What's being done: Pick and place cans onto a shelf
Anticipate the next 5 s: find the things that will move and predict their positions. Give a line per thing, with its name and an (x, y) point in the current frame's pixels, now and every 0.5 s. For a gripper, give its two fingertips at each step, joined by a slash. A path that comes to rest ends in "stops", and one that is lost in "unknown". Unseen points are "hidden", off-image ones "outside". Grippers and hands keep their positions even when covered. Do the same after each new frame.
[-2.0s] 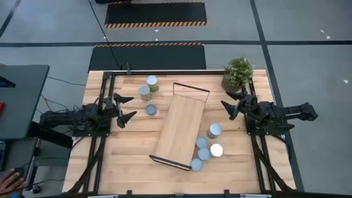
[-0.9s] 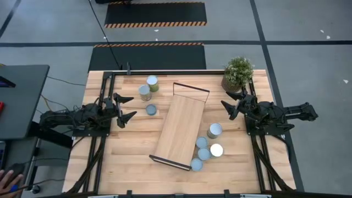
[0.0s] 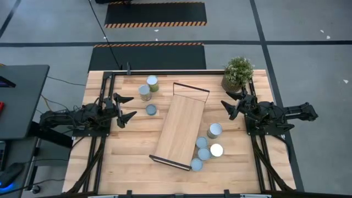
robot's left gripper: (134, 98)/(137, 112) (134, 98)/(137, 112) (131, 95)/(134, 109) (131, 95)/(132, 108) (132, 96)/(133, 108) (139, 95)/(145, 105) (135, 92)/(142, 101) (134, 95)/(142, 104) (139, 89)/(147, 99) (144, 87)/(150, 97) (145, 88)/(152, 95)
robot's right gripper: (221, 100)/(226, 92) (221, 100)/(226, 92) (221, 100)/(226, 92) (221, 100)/(226, 92) (223, 98)/(228, 90) (222, 96)/(227, 86) (216, 96)/(222, 86) (215, 98)/(218, 87) (212, 100)/(216, 88) stops

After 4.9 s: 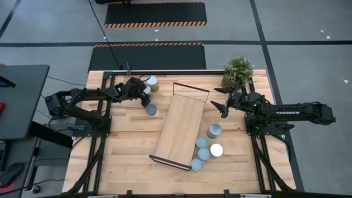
tall tin can with tan label: (146, 92) (156, 93) (174, 102) (181, 105) (181, 105) (182, 106) (182, 106) (182, 106) hidden hidden (183, 105)
robot's left gripper: (145, 88)/(151, 95) (155, 89)/(161, 97) (175, 98)/(181, 106) (178, 102)/(184, 113) (177, 97)/(183, 109) (180, 99)/(183, 113) (181, 100)/(182, 114) (178, 101)/(180, 114) (183, 106)/(186, 119) (188, 101)/(190, 115) (186, 91)/(190, 104)

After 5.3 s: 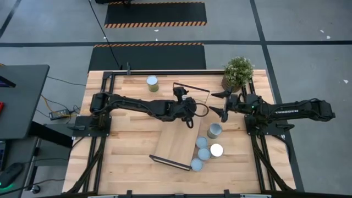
robot's left gripper: (188, 91)/(192, 105) (185, 94)/(189, 107) (174, 96)/(178, 106) (169, 95)/(173, 102) (170, 99)/(174, 107) (169, 102)/(172, 109) (171, 103)/(173, 111) (174, 101)/(176, 109) (178, 101)/(180, 109) stops
robot's right gripper: (208, 106)/(211, 94) (203, 111)/(205, 99) (191, 116)/(193, 104) (187, 120)/(189, 107) (185, 115)/(187, 103) (184, 109)/(188, 97) (184, 110)/(188, 98) (190, 112)/(194, 100) (195, 108)/(200, 96) (194, 109)/(200, 98) (195, 116)/(199, 103)

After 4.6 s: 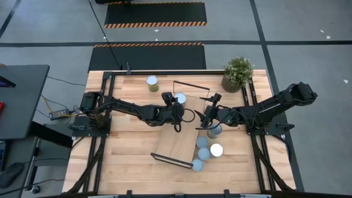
tall tin can with grey lid: (215, 131) (215, 131) (215, 131) (215, 131) (215, 131) hidden hidden hidden (222, 122) stops
robot's left gripper: (177, 97)/(180, 105) (175, 98)/(177, 106) (169, 100)/(171, 107) (167, 98)/(169, 104) (166, 100)/(168, 106) stops
robot's right gripper: (194, 110)/(200, 98) (195, 119)/(199, 106) (194, 129)/(195, 115) (201, 130)/(204, 116) (205, 133)/(209, 119) (215, 134)/(220, 120) (227, 130)/(232, 116) (231, 131)/(238, 119) (230, 121)/(236, 109) (229, 128)/(234, 114) (222, 125)/(226, 112)

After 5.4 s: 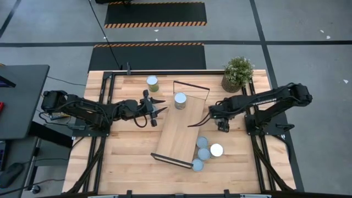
tall tin can with grey lid: (219, 118) (213, 112) (207, 108) (200, 104) (195, 101) (195, 101) (194, 102) hidden hidden hidden hidden
robot's right gripper: (221, 124)/(223, 112) (214, 117)/(217, 106) (197, 111)/(198, 99) (195, 109)/(196, 98) (194, 109)/(195, 96) (193, 106)/(195, 93) (189, 102)/(195, 90) (196, 112)/(193, 98) (199, 112)/(198, 99) (198, 116)/(198, 104) (183, 110)/(183, 97)

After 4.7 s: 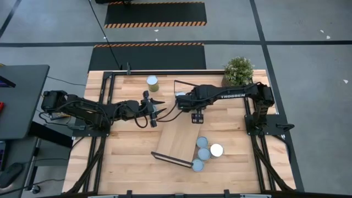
robot's right gripper: (196, 114)/(196, 102) (181, 106)/(180, 93) (183, 103)/(182, 91) (186, 106)/(184, 95) (191, 109)/(189, 97) (191, 104)/(190, 92) (189, 117)/(189, 103) (205, 144)/(207, 130) (212, 156)/(213, 140) (210, 156)/(213, 141) (214, 156)/(219, 142)

